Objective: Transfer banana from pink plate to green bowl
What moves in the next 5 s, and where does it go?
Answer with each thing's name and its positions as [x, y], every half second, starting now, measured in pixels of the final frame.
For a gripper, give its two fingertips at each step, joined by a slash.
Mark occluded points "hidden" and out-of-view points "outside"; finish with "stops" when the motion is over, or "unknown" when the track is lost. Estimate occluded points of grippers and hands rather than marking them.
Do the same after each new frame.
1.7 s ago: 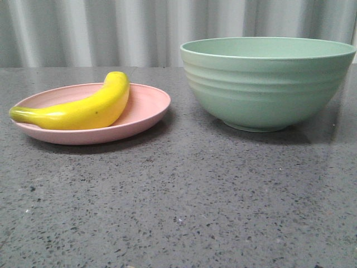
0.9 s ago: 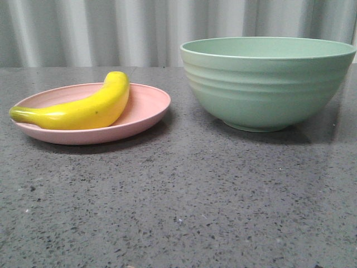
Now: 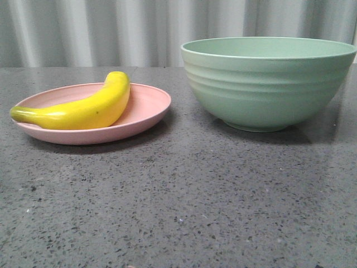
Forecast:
yellow banana: [83, 108] [83, 108] [83, 108] [83, 108] [89, 105] [117, 87] [144, 68] [166, 47] [167, 48] [169, 51] [177, 41]
left gripper: outside [33, 27]/[16, 27] [61, 61]/[43, 55] [90, 95]/[70, 83] [119, 120]/[97, 103] [153, 104]/[126, 86] [187, 88]/[155, 69] [215, 68]/[179, 49] [217, 69]/[181, 50] [219, 70]/[183, 52] [226, 69]/[186, 53]
right gripper: outside outside outside outside outside outside outside [310, 25]/[306, 13] [272, 33]/[257, 19] [242, 39]/[218, 25] [244, 40]/[221, 27]

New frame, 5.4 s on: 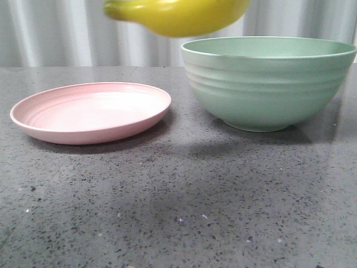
yellow banana: [189, 4] [252, 22] [254, 44] [257, 66] [257, 71] stops

